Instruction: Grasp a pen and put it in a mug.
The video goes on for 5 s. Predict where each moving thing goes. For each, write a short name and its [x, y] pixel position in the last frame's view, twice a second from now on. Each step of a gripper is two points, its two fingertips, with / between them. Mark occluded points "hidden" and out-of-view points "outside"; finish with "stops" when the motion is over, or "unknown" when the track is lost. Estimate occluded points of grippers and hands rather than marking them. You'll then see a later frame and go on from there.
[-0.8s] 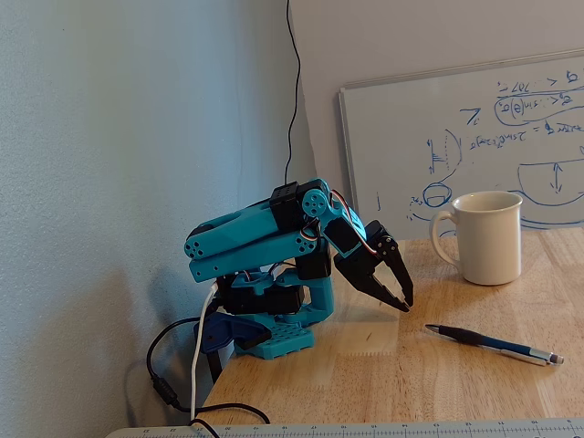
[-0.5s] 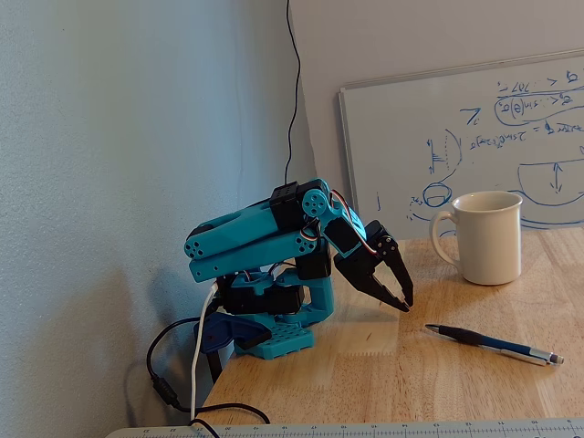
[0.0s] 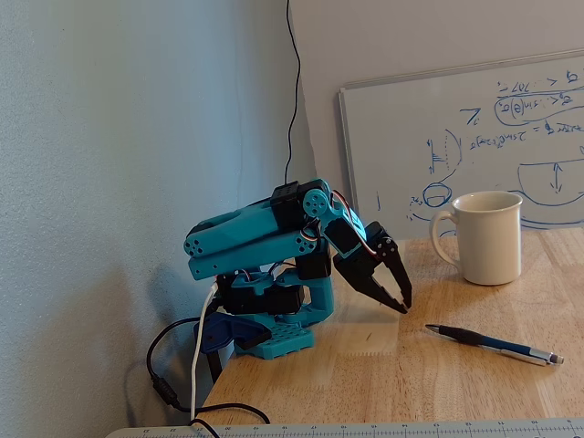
blue and black pen: [495, 343] [495, 343] [495, 343] [495, 343] [495, 343] [495, 343] [495, 341] [502, 315] [530, 215] [520, 132] [500, 158]
gripper: [409, 310]/[409, 310] [410, 295]/[423, 285] [456, 290]/[463, 279] [505, 332]/[507, 321] [503, 355]/[507, 343] [503, 355]/[507, 343] [503, 355]/[505, 346] [517, 322]/[517, 318] [550, 202]/[548, 200] [521, 110]/[518, 109] [510, 155]/[506, 153]

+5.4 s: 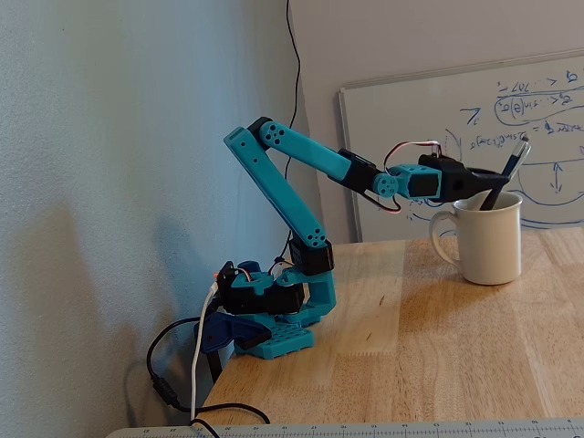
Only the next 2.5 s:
blue and black pen: [496, 189] [488, 225] [491, 225] stops
gripper: [508, 176]/[504, 174] [506, 163]/[494, 158] [497, 165]/[497, 163] [459, 226]/[459, 226] [429, 289]/[429, 288] [425, 302]/[425, 302]

